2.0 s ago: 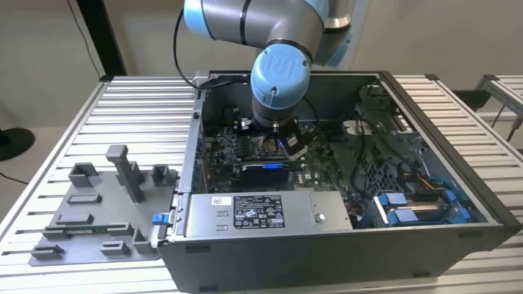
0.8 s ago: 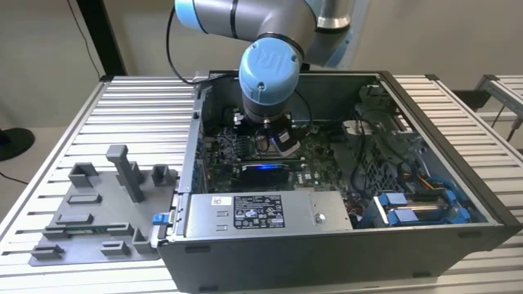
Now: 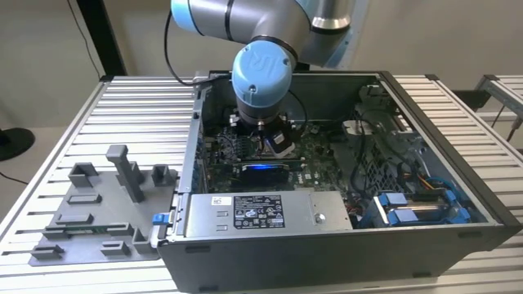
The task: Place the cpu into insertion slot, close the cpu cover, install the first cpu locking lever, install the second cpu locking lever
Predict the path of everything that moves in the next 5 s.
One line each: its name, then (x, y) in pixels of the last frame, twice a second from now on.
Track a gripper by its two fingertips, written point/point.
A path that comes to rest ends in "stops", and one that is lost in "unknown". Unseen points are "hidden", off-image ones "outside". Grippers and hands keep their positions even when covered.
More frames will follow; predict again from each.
first metal cpu locking lever: (262, 145) (263, 145) (264, 145) (266, 145) (265, 145) (264, 145) (265, 146) (268, 148) (271, 150) stops
gripper: (257, 131)/(257, 131) (258, 132)/(258, 132) (260, 132)/(260, 132) (262, 132)/(262, 132) (262, 132)/(262, 132) (260, 132)/(260, 132) (261, 132)/(261, 132) (264, 133)/(264, 133) (267, 133)/(267, 133) stops

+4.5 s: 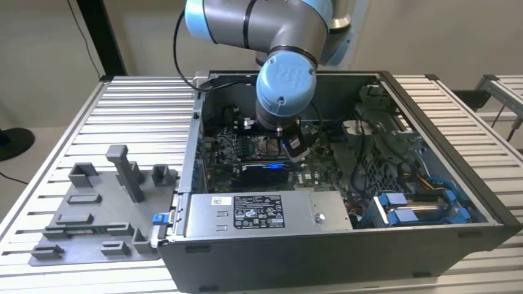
gripper: (269, 133)/(269, 133) (269, 131)/(269, 131) (268, 132)/(268, 132) (268, 128)/(268, 128) (265, 126)/(265, 126) (260, 125)/(260, 125) (256, 126)/(256, 126) (253, 129)/(253, 129) (254, 131)/(254, 131) stops

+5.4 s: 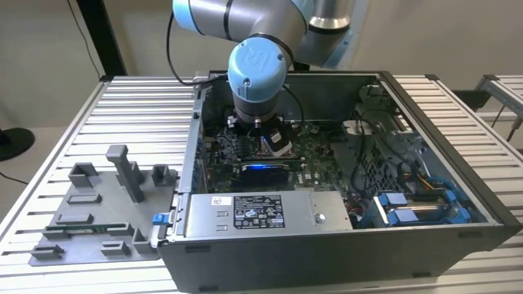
gripper: (255, 134)/(255, 134) (255, 134)/(255, 134) (256, 134)/(256, 134) (257, 135)/(257, 135) (260, 135)/(260, 135) (264, 135)/(264, 135) (266, 135)/(266, 135) (268, 135)/(268, 135) (267, 131)/(267, 131) (262, 129)/(262, 129) (257, 129)/(257, 129)

